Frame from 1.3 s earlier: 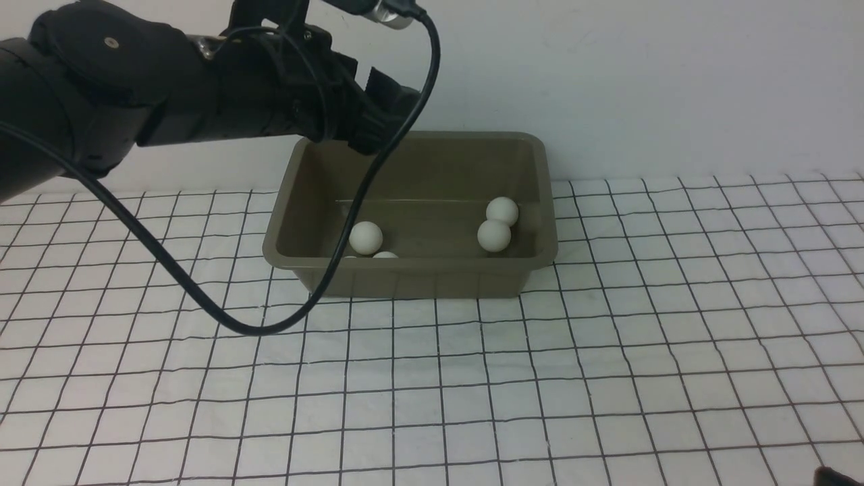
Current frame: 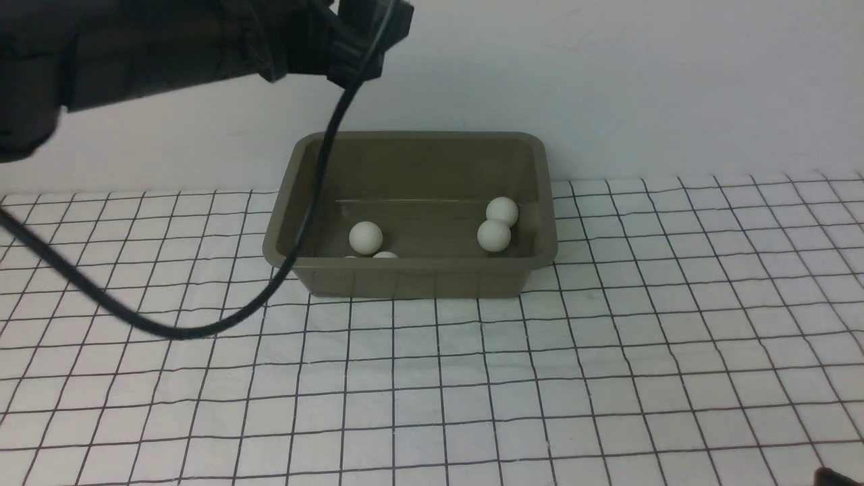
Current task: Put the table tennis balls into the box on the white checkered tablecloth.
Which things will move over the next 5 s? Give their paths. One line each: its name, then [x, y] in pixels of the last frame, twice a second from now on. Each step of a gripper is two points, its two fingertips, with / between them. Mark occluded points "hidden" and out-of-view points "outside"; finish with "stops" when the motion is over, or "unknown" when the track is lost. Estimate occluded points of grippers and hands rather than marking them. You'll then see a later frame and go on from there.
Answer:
robot's left gripper: outside/[369, 1] [65, 247]/[149, 267] [118, 416]/[186, 443] [45, 411]/[124, 431] outside/[52, 477] outside stops
robot's right gripper: [831, 480]/outside [831, 480]/outside [831, 480]/outside [831, 481]/outside [831, 481]/outside [831, 481]/outside [831, 481]/outside [835, 467]/outside outside outside outside

